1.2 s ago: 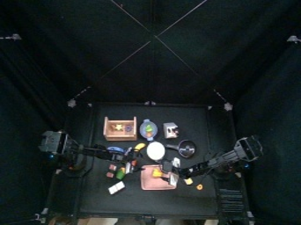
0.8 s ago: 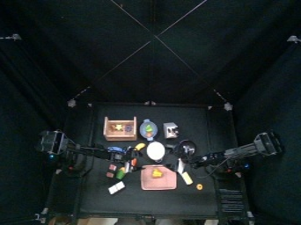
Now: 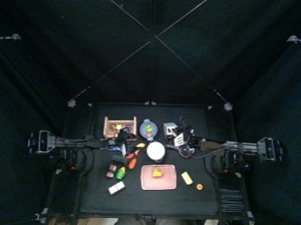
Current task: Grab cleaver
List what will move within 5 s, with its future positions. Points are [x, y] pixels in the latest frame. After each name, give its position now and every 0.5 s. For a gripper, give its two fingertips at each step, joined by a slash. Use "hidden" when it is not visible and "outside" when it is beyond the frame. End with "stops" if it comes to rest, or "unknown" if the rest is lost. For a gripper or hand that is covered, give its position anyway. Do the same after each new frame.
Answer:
robot's right gripper: [166, 136]/[174, 132] [161, 136]/[170, 132] [162, 130]/[172, 127] [161, 132]/[171, 129] [161, 133]/[171, 130] [162, 132]/[170, 130] [163, 132]/[171, 131] stops

